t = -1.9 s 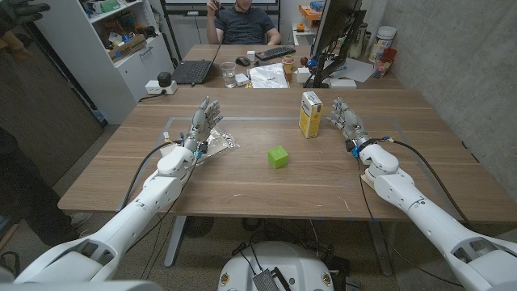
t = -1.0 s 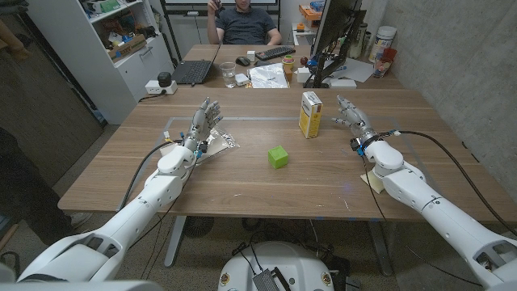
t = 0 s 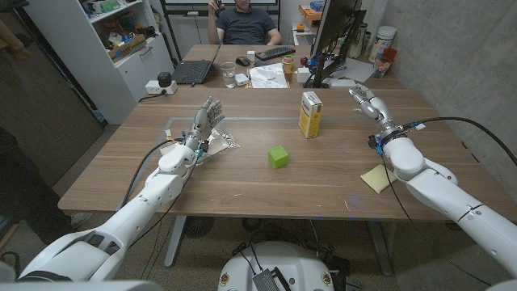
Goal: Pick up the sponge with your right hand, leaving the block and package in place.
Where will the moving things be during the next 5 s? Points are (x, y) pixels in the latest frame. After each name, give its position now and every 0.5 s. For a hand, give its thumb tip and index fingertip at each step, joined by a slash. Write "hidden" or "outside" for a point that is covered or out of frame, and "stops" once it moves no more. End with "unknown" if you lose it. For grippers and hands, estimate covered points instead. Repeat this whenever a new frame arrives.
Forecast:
left robot hand: (211, 96)/(219, 101) (212, 96)/(221, 100) (215, 97)/(224, 101) (217, 97)/(226, 102) (219, 98)/(228, 102) stops
right robot hand: (354, 110)/(350, 89) (358, 90)/(371, 81) (367, 93)/(383, 79) (374, 99)/(394, 82) (381, 107)/(404, 86) (385, 113)/(411, 89) (386, 124)/(412, 97) (382, 131)/(407, 104) (373, 138)/(396, 111) (366, 144)/(387, 118) (365, 152)/(385, 126)

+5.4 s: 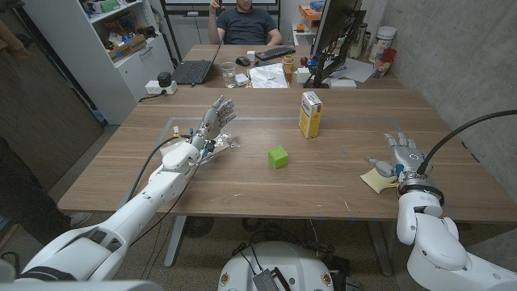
yellow sponge: (379, 179) (379, 179) (379, 179) (379, 179) (378, 179) (379, 178) hidden hidden hidden (385, 155) (387, 146)
right robot hand: (365, 158)/(385, 134) (366, 164)/(383, 141) (361, 170)/(377, 147) (358, 177)/(374, 153) (358, 179)/(372, 157) (363, 179)/(368, 163) (369, 172)/(365, 166) (370, 163)/(365, 162) (370, 157)/(366, 155) (370, 150)/(365, 148) (369, 141)/(364, 140)

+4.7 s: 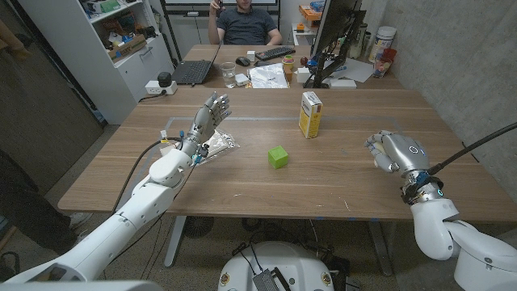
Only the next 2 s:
yellow sponge: (385, 152) (387, 143) (388, 136) (388, 131) (388, 129)
right robot hand: (369, 146)/(364, 145) (370, 137)/(364, 136) (370, 128)/(365, 127) (371, 121)/(365, 120) (371, 118)/(365, 117)

